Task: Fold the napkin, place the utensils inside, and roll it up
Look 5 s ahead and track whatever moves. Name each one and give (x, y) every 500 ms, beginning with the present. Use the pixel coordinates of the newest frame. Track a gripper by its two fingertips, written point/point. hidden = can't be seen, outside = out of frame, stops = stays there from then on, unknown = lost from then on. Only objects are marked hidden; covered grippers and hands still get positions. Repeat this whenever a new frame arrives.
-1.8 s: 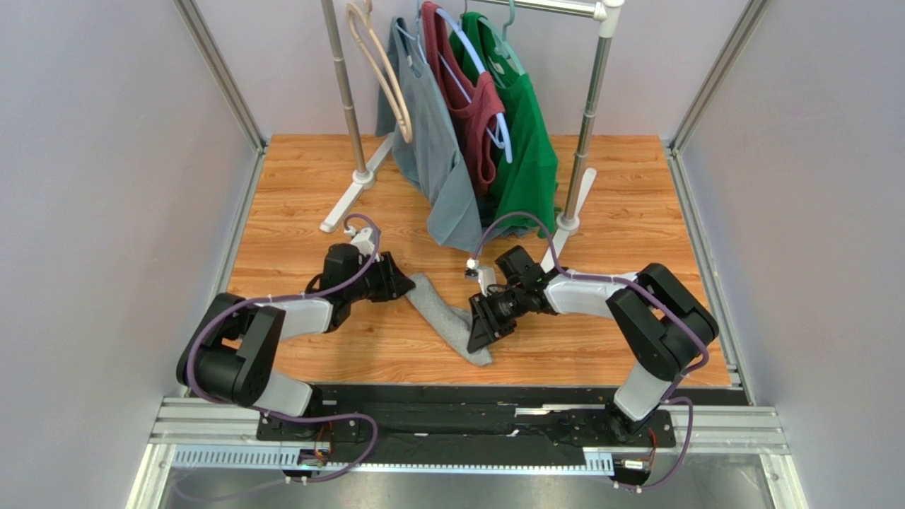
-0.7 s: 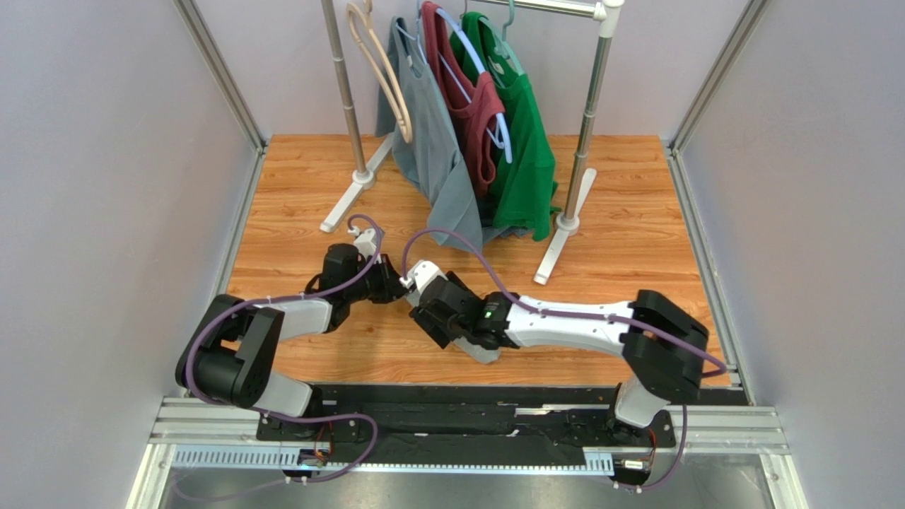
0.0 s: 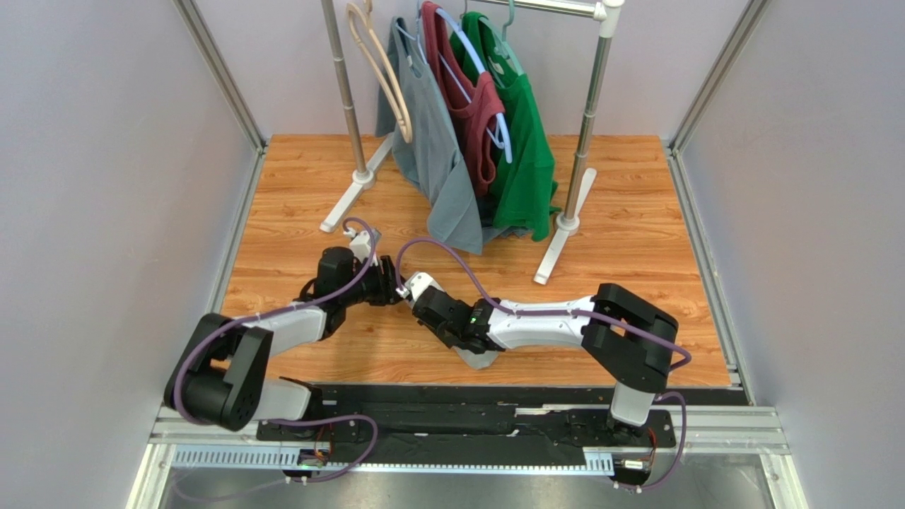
robot's left gripper: (403, 287)/(414, 287) (384, 277)/(402, 277) (388, 287)/(405, 288) (399, 291)/(404, 291) (406, 291)/(406, 291) (407, 292)/(407, 292) (407, 293)/(407, 293) (406, 290)/(409, 290) (380, 271)/(400, 268) (390, 279)/(409, 277) (398, 285)/(411, 283)
robot's right gripper: (445, 329)/(450, 323) (440, 332)/(445, 328) (436, 337)/(439, 335) (436, 336)/(440, 334) (437, 334)/(456, 322) (421, 342)/(442, 315) (433, 349)/(447, 327) (441, 339)/(451, 326) (441, 332)/(448, 326) stops

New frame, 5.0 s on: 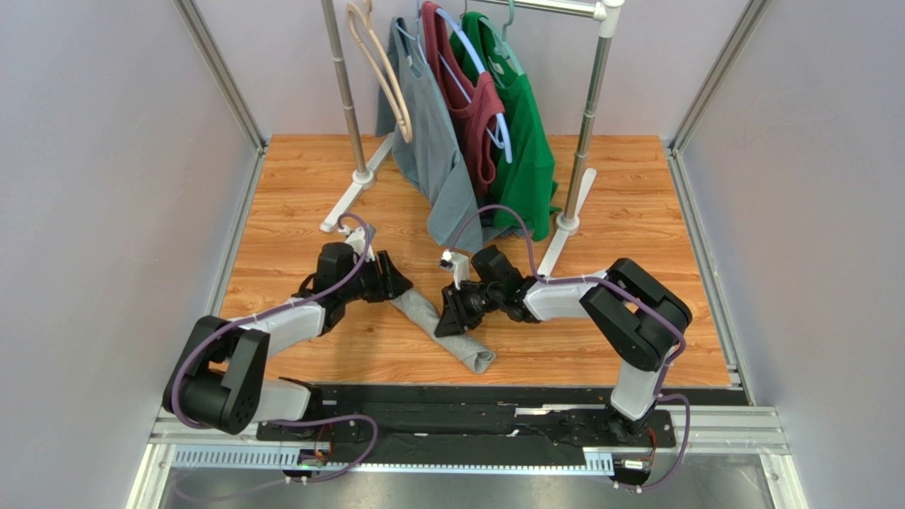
rolled gray napkin: (443, 328) (445, 327) (445, 324) (445, 324) (447, 321) (432, 320) (407, 306) (385, 295) (374, 290) stops
robot's left gripper: (399, 285)/(411, 283) (408, 285)/(408, 285) (412, 285)/(412, 285) (413, 285)/(413, 285) (400, 269)/(414, 266) (367, 259)/(386, 255) (351, 255)/(372, 252) (348, 259)/(369, 257) (348, 260)/(370, 259) (348, 260)/(370, 259) (328, 257)/(354, 254)
robot's right gripper: (436, 333)/(440, 329) (439, 336)/(455, 322) (426, 330)/(443, 307) (440, 336)/(452, 317) (441, 328)/(449, 319) (425, 328)/(432, 321) (402, 314)/(410, 308) (375, 299)/(382, 293) (366, 291)/(378, 283) (360, 291)/(385, 274) (372, 281)/(400, 259)

